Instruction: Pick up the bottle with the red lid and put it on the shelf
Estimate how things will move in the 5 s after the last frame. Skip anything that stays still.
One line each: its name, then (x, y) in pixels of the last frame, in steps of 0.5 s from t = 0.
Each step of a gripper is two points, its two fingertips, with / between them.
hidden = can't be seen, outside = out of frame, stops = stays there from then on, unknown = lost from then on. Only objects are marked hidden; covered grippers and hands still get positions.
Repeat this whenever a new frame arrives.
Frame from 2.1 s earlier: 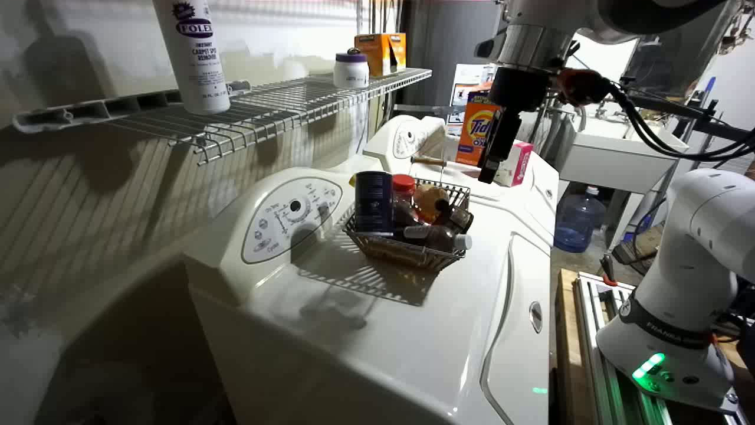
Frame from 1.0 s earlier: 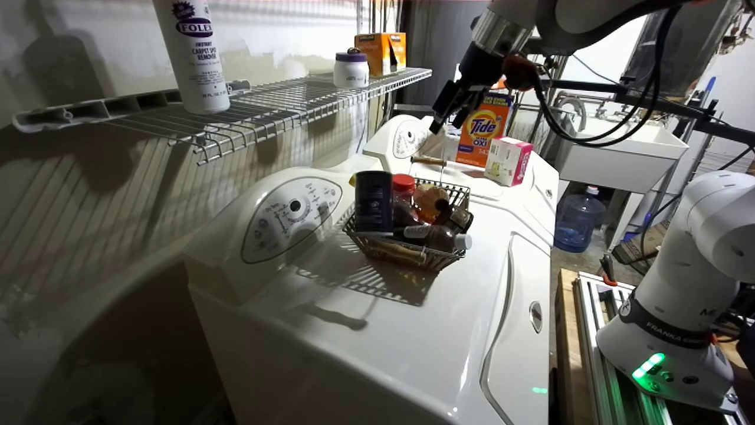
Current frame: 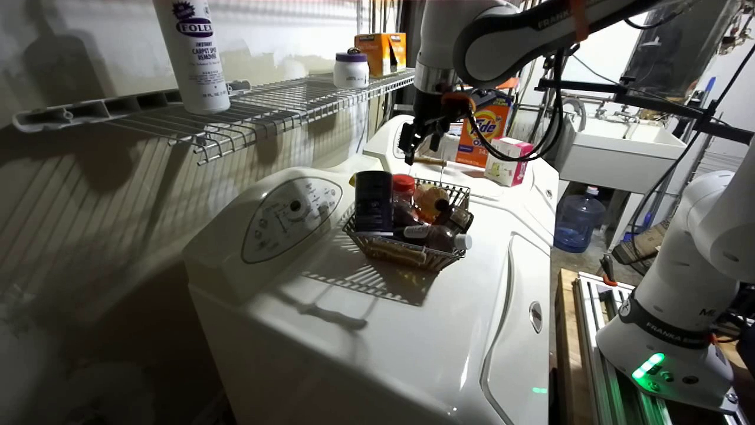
bottle with red lid: (401, 202) (401, 202) (401, 202) (401, 202) (403, 202) (404, 197) (408, 176) (413, 144) (412, 122) (406, 115) (394, 94)
gripper: (432, 150)/(409, 163) (428, 162)/(404, 172) (416, 167)/(391, 174) (415, 174)/(390, 182) (413, 182)/(394, 188) (415, 181)/(396, 186) (421, 158)/(401, 161) (431, 126)/(410, 127) (432, 107)/(410, 106) (430, 106)/(409, 106) (415, 78)/(393, 74)

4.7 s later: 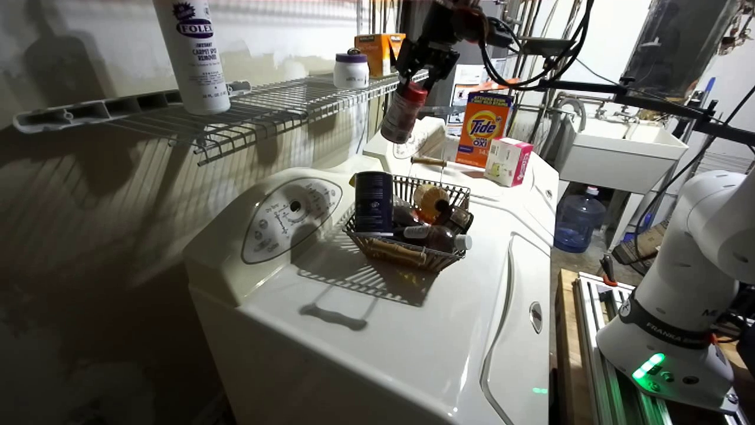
bottle with red lid: (403, 112) (386, 79) (366, 67) (352, 67) (337, 66) (334, 65) (327, 63) (316, 60) (313, 66) stops
gripper: (423, 96)/(402, 94) (407, 61)/(386, 55) (388, 48)/(364, 41) (374, 42)/(346, 35) (358, 46)/(329, 39) (357, 46)/(325, 37) (349, 49)/(318, 37) (337, 47)/(307, 33) (334, 52)/(304, 38) stops

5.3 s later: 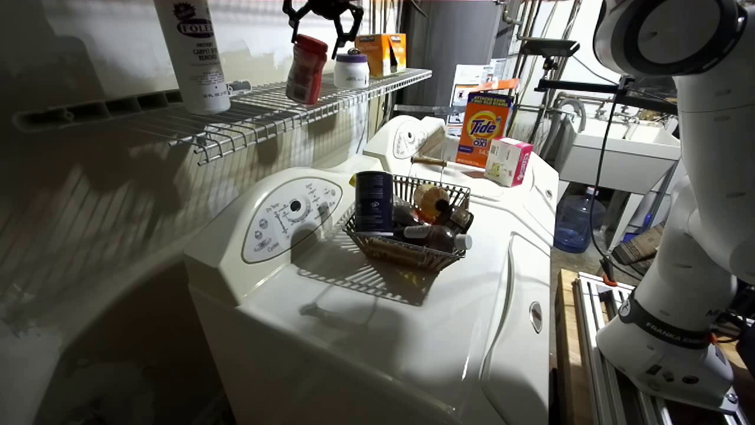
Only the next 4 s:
gripper: (332, 56)/(296, 41) (332, 61)/(290, 44) (331, 49)/(289, 31) (333, 22)/(291, 2) (338, 4)/outside outside (379, 11)/(358, 10) (398, 19)/(382, 22) (409, 35)/(397, 39)

